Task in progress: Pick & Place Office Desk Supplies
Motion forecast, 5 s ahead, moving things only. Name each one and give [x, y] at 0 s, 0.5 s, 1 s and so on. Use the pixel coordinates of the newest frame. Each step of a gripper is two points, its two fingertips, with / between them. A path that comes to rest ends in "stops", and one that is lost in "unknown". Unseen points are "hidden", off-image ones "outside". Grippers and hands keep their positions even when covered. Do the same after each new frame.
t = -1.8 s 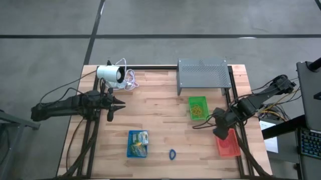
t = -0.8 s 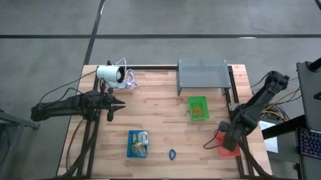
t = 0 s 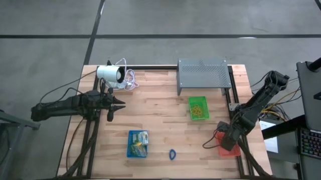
robot's right gripper: [226, 141]/[227, 140] [226, 141]/[227, 140] [226, 143]/[226, 141] [227, 134]/[228, 132] [205, 127]/[206, 125] [182, 138]/[183, 137] [175, 152]/[178, 148] [173, 154]/[175, 150] [174, 152]/[175, 151] [174, 152]/[174, 152] [178, 148]/[178, 148]

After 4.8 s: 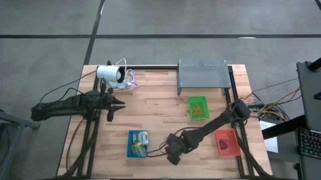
robot's right gripper: [176, 150]/[176, 150] [183, 144]/[183, 144] [199, 134]/[199, 134] [217, 131]/[217, 131] [231, 135]/[231, 135] [238, 134]/[238, 134] [230, 139]/[230, 139] [228, 140]/[228, 139] [226, 139]/[226, 138] [226, 142]/[226, 137] [228, 143]/[228, 139]

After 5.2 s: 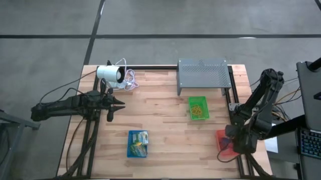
green basket with rubber bands: [199, 108] [199, 108] [199, 108] [199, 108] [199, 108] [199, 108] [199, 109] [199, 110] [200, 106] [207, 94] [217, 81]
robot's right gripper: [230, 140]/[230, 136] [223, 128]/[222, 124] [205, 118]/[205, 113] [202, 122]/[201, 117] [199, 124]/[198, 119] [199, 124]/[198, 120] [199, 122]/[199, 122] [198, 122]/[198, 122] [199, 120]/[199, 120] [206, 107]/[206, 107] [219, 93]/[219, 92]

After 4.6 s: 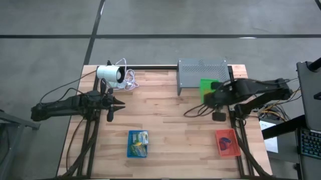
green basket with rubber bands: [210, 91] [219, 78] [220, 69] [221, 67] [222, 71] stops
robot's right gripper: [209, 104]/[209, 104] [220, 90]/[220, 90] [218, 81]/[219, 80] [219, 77]/[219, 77] [220, 82]/[220, 82] [219, 82]/[220, 82] [220, 85]/[220, 84] [220, 83]/[220, 82] [220, 85]/[220, 82] [221, 79]/[222, 76] [218, 77]/[219, 73]

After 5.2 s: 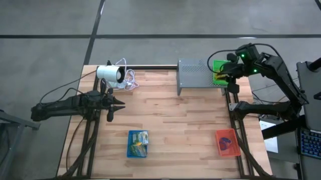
robot's left gripper: [125, 104]/[125, 107] [125, 104]/[125, 107] [125, 104]/[125, 107] [125, 104]/[125, 107] [124, 98]/[125, 101] [126, 90]/[127, 92] [127, 93]/[127, 95] [136, 103]/[137, 106] [129, 115]/[131, 121] [119, 131]/[125, 133] [123, 138]/[130, 139]
robot's right gripper: [217, 79]/[217, 76] [210, 87]/[209, 85] [201, 79]/[200, 76] stops

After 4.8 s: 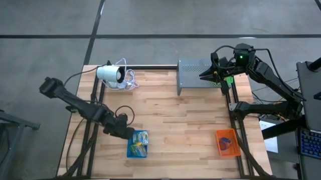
blue basket with packets: [137, 144] [137, 144] [137, 144] [137, 144] [139, 142] [146, 131] [154, 112] [160, 95] [167, 86] [174, 80] [180, 74]
robot's left gripper: [123, 137]/[129, 139] [125, 138]/[131, 139] [128, 140]/[132, 141] [130, 141]/[130, 141] [131, 138]/[131, 138] [138, 129]/[138, 129] [148, 109]/[148, 109] [152, 94]/[152, 94] [156, 87]/[156, 87] [165, 81]/[166, 81] [171, 72]/[171, 72]

